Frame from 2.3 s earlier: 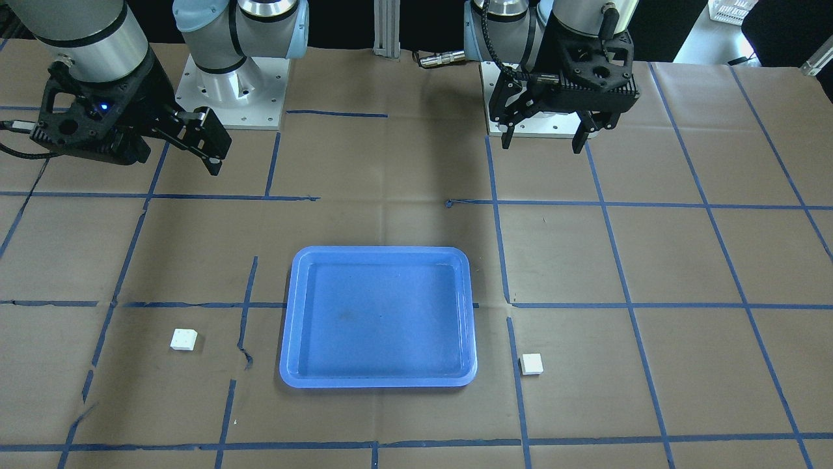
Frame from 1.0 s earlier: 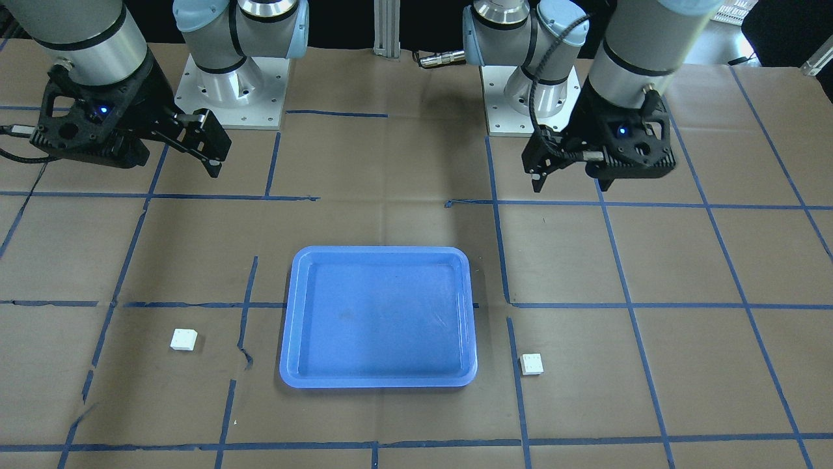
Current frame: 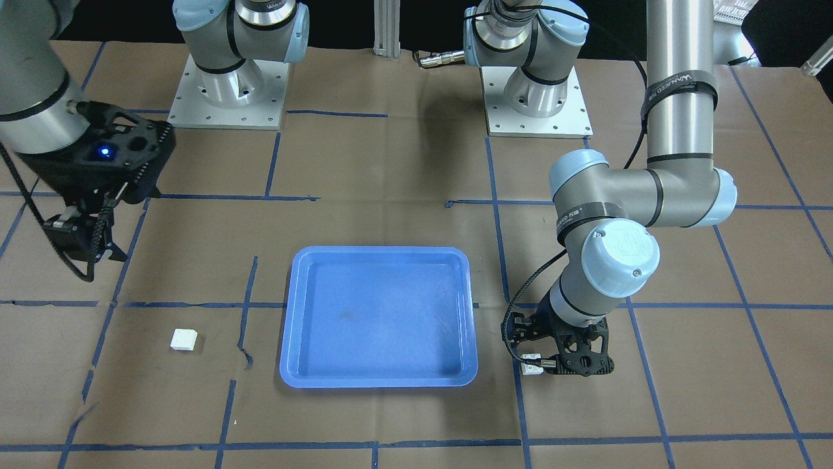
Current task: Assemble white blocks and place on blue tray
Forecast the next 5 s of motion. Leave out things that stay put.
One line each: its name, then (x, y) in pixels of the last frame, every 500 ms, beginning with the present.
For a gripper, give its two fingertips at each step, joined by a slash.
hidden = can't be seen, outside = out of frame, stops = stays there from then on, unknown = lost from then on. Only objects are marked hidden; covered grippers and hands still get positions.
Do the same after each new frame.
white block: (184, 340) (184, 340) (184, 340) (184, 340) (184, 340) (184, 338) (184, 334) (177, 329) (160, 319) (199, 298) (240, 285)
white block: (531, 363) (531, 363) (531, 363) (520, 359) (469, 338) (432, 323) (411, 314) (397, 308) stops
robot's left gripper: (563, 341)/(514, 342) (554, 357)/(508, 356) (545, 364)/(513, 363) (545, 364)/(526, 363) (498, 349)/(480, 339) (420, 327)/(413, 311) (401, 322)/(400, 305) (398, 317)/(397, 300) (394, 314)/(393, 297) (392, 320)/(392, 285) (408, 293)/(405, 247)
robot's right gripper: (157, 199)/(123, 256) (115, 242)/(100, 301) (137, 276)/(124, 330) (169, 303)/(157, 353) (183, 301)/(173, 348) (187, 302)/(178, 348) (187, 318)/(183, 342) (178, 327)/(174, 345) (163, 313)/(158, 332) (192, 284)/(189, 303) (239, 277)/(237, 295)

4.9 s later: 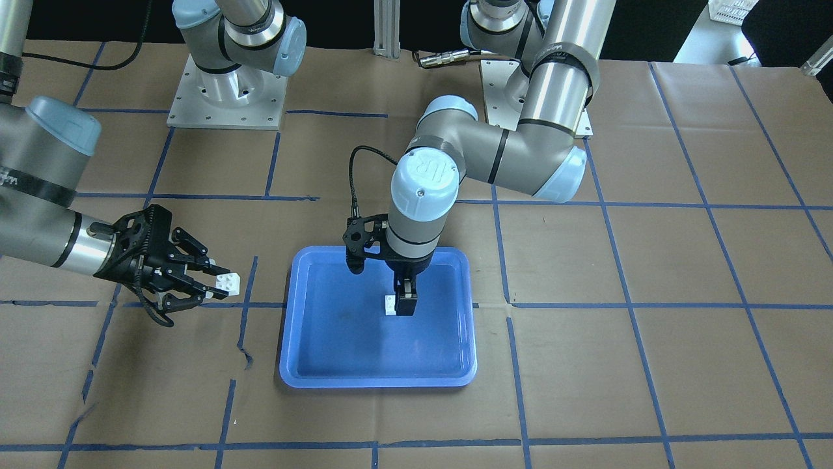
white block: (228, 283) (273, 290) (318, 297) (364, 304) (370, 305) (370, 305) (371, 306) (374, 305) (377, 304) stops
robot's left gripper: (400, 307)/(398, 263) (447, 229)/(438, 179) (479, 186)/(457, 137) (563, 195)/(508, 164) (582, 175)/(519, 177) (574, 173)/(511, 173) (578, 181)/(513, 178) stops
robot's right gripper: (227, 277)/(225, 295) (280, 281)/(279, 299) (340, 285)/(338, 303) (369, 297)/(367, 314) (370, 299)/(368, 315) (370, 297)/(368, 313) (372, 298)/(370, 315) (375, 296)/(374, 313) stops

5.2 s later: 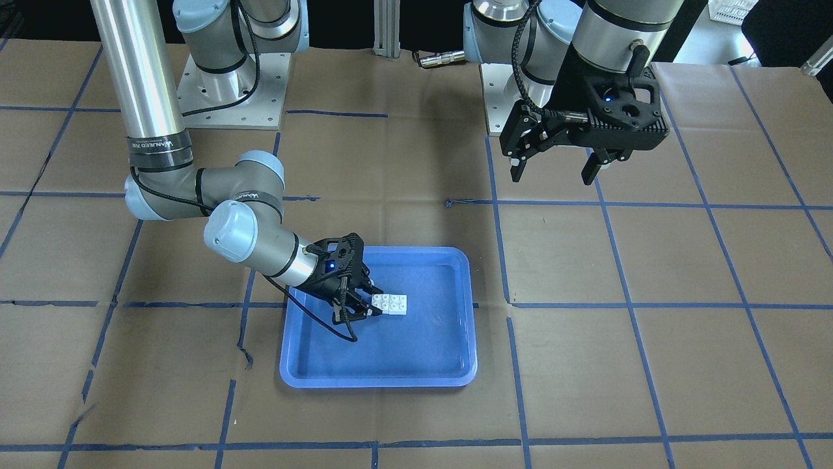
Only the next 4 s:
robot's right gripper: (380, 296)/(379, 313) (380, 295)/(378, 314) (379, 288)/(376, 322) (373, 292)/(364, 337) (333, 273)/(314, 322) (284, 247)/(241, 287) (259, 214)/(200, 230) (238, 171)/(174, 172) (229, 159)/(163, 158)

